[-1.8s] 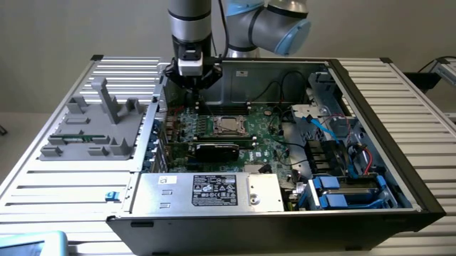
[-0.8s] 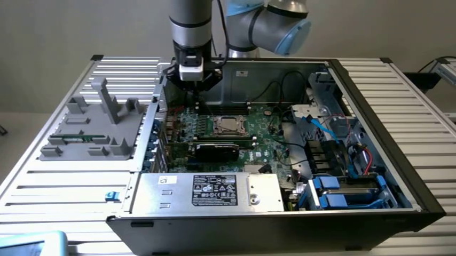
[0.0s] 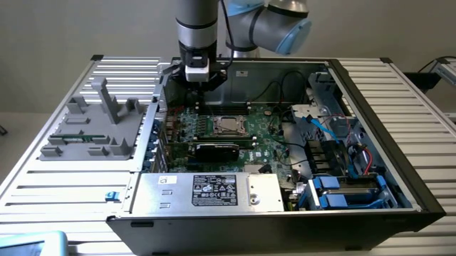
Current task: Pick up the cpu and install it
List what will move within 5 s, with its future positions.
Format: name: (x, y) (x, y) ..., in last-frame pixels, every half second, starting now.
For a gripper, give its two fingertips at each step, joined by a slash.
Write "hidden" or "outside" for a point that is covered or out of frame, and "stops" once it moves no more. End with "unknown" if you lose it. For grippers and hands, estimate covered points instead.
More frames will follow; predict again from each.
thin metal CPU socket lever: (210, 105) (213, 105) (217, 106) (220, 107) stops
gripper: (200, 100)/(201, 100) (205, 100)/(205, 100) (210, 100)/(210, 100) (213, 100)/(213, 100) stops

